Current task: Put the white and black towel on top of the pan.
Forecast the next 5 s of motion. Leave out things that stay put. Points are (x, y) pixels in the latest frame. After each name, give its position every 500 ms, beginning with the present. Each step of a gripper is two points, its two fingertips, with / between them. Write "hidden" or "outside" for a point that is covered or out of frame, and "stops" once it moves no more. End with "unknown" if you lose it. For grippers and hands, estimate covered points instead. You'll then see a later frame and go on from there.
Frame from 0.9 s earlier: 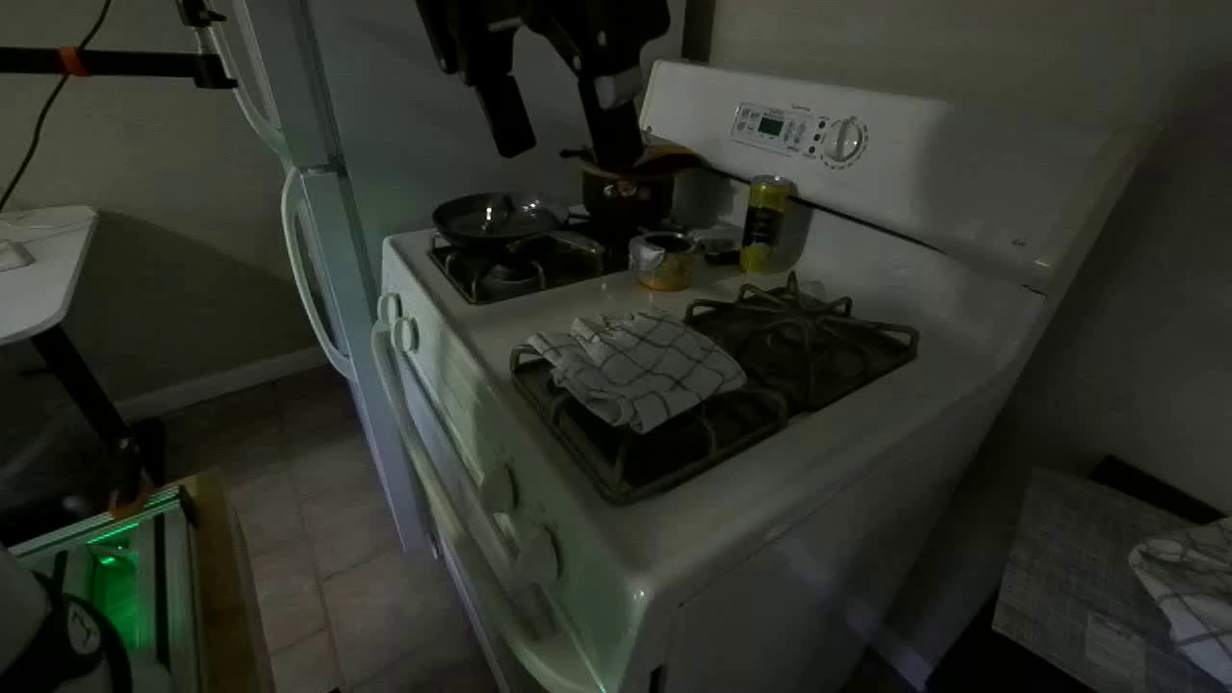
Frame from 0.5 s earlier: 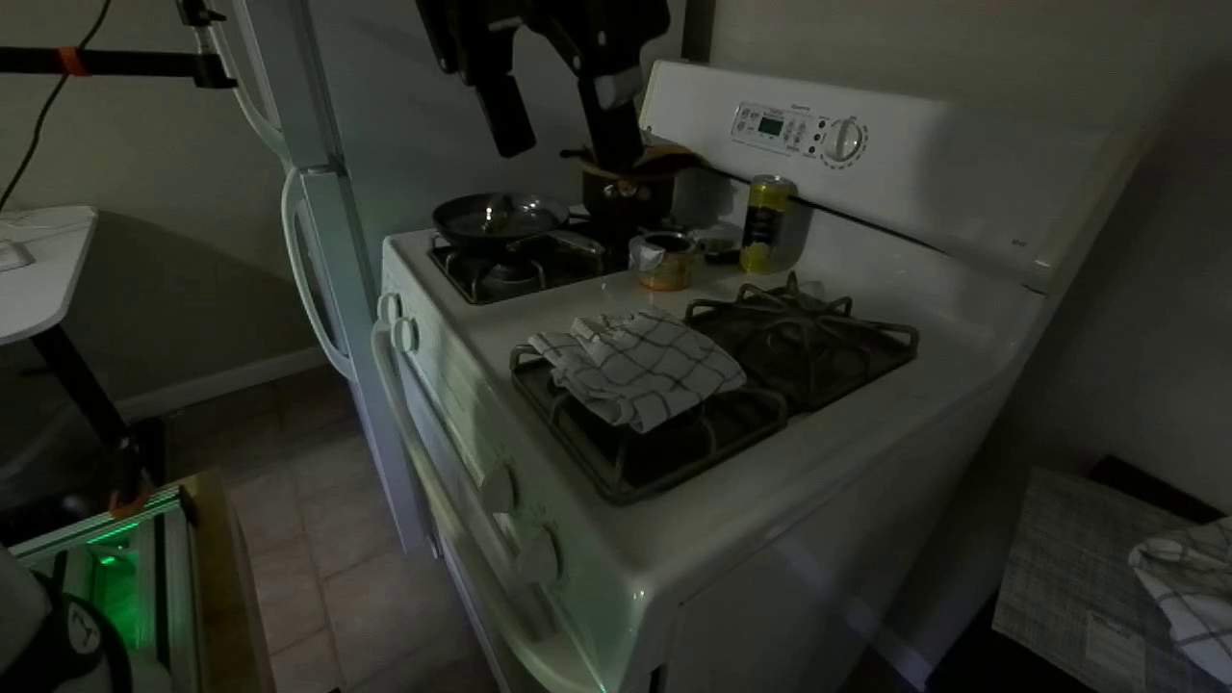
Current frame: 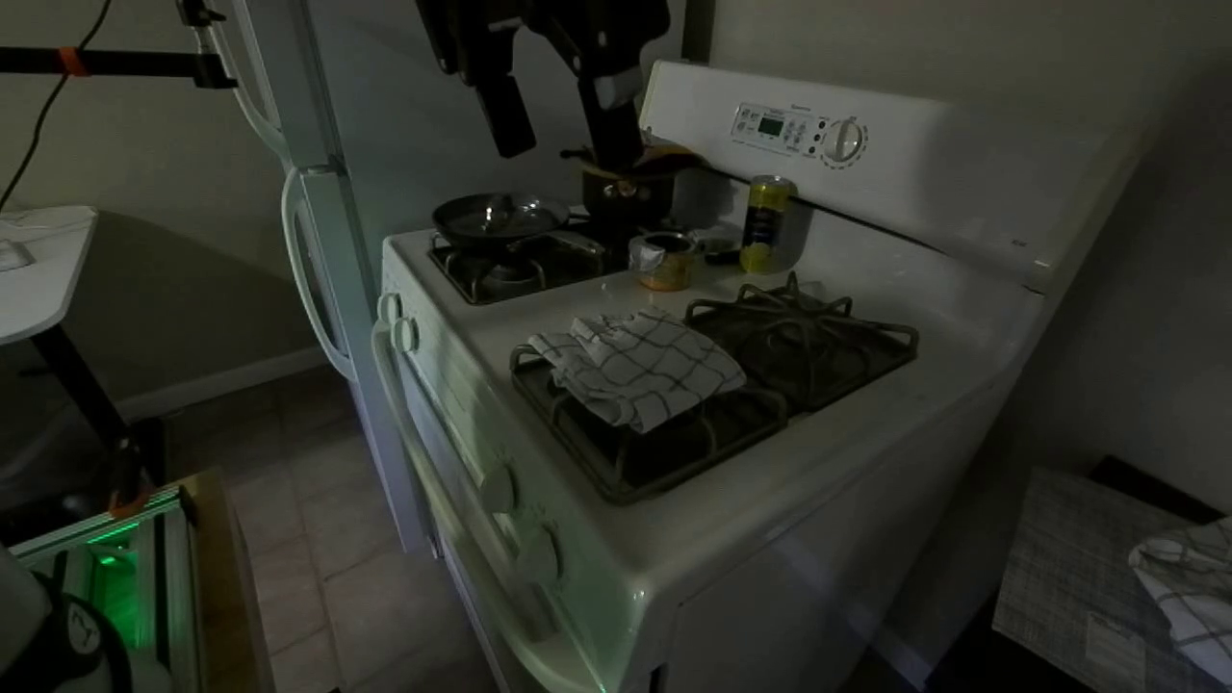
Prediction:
white and black checked towel: (637, 368) (637, 368) (637, 368) (637, 368) (637, 368) (637, 368) (637, 368) (637, 368) (632, 363) (631, 316) (630, 231)
black robot gripper: (516, 152)/(620, 166) (517, 163)/(616, 184) (528, 191)/(619, 226) (553, 246)/(632, 306) (579, 314)/(653, 393) (637, 336)/(731, 406) (654, 340)/(747, 408) (660, 357)/(735, 404) (670, 363)/(708, 386) (668, 299)/(680, 306) (643, 177)/(654, 181)

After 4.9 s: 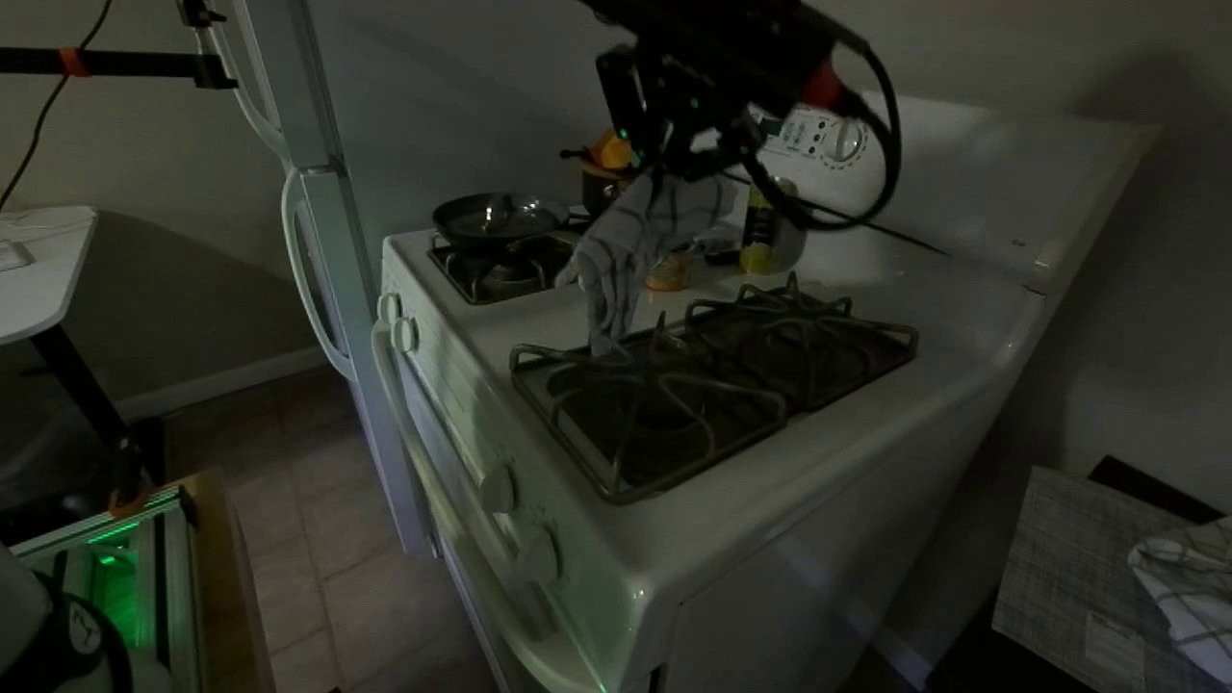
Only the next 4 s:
white and black checked towel: (637, 239) (582, 181) (526, 123) (473, 89) (445, 110) (465, 145) (487, 177) (486, 190) (485, 200)
black robot gripper: (651, 185)/(662, 189) (591, 129)/(601, 132) (531, 74)/(539, 75) (476, 43)/(483, 43) (449, 73)/(456, 73) (474, 114)/(481, 116) (502, 144)/(510, 146) (504, 140)/(534, 145) (506, 137)/(554, 144)

